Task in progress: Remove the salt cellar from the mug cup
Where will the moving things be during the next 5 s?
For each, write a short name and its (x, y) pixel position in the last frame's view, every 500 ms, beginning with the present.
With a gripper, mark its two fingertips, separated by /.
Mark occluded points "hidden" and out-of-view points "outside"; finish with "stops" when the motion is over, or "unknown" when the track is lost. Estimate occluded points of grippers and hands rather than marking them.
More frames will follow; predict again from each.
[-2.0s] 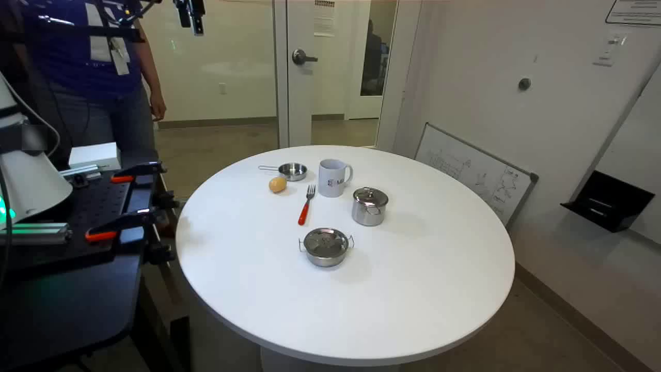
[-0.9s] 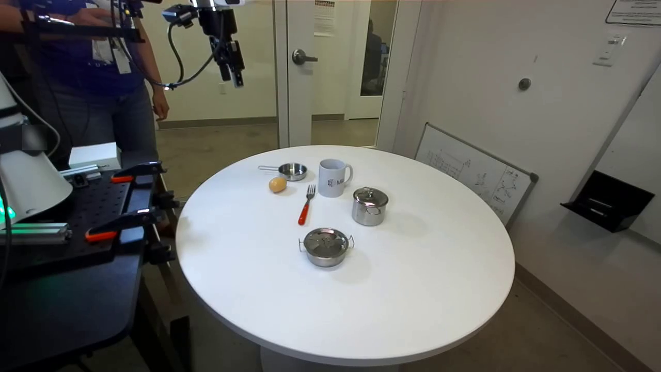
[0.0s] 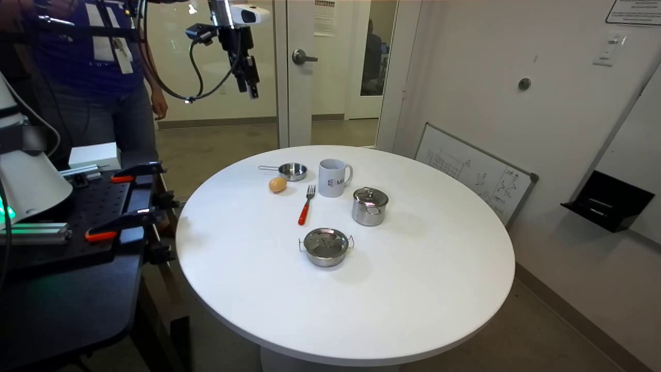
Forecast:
gripper: (256, 99)/(245, 92) (284, 122)/(273, 116) (281, 124)/(271, 117) (294, 145)/(290, 137) (319, 151)/(316, 144) (323, 157)/(325, 148) (330, 154)/(333, 145) (330, 157)/(332, 150) (329, 162)/(332, 155) (331, 163)/(334, 157) (331, 166)/(333, 161)

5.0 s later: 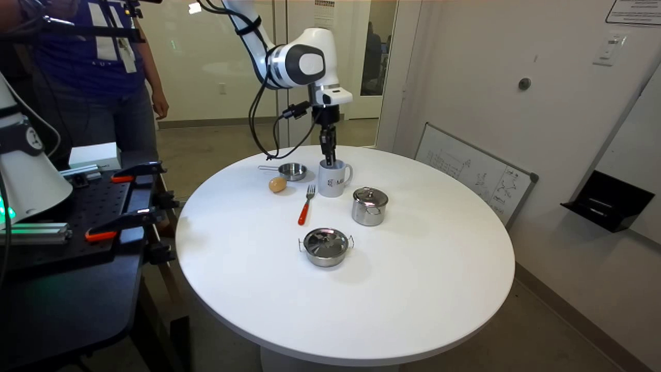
grey salt cellar: hidden hidden hidden hidden hidden hidden (336, 174) (336, 165) (338, 153) (331, 155) (316, 170)
gripper: (331, 166)/(333, 161) (330, 169)/(333, 165) (332, 172)/(334, 168) (332, 174)/(335, 170) (333, 174)/(336, 170) (335, 173)/(337, 170) (337, 169)/(338, 167) (338, 159)/(340, 156) (339, 145)/(341, 143) (331, 141)/(335, 139) (313, 160)/(320, 157)

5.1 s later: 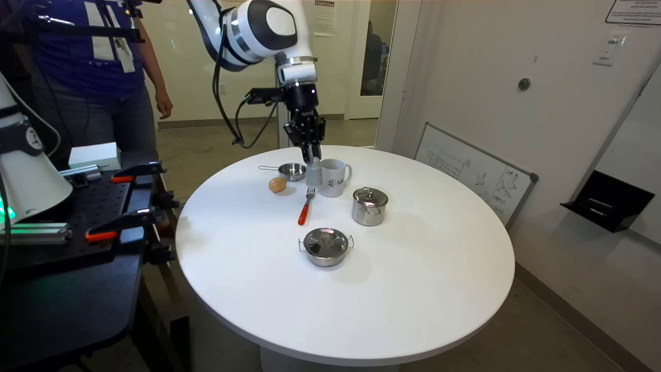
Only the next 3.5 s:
grey salt cellar: (314, 173) (311, 181) (314, 186) (318, 190) (316, 200) (323, 208) stops
gripper: (311, 163)/(318, 160) (307, 172)/(314, 168) (311, 178)/(317, 174) (315, 181)/(321, 177) (313, 193)/(320, 189) (321, 200)/(327, 196) (320, 204)/(329, 198) (318, 203)/(335, 192)

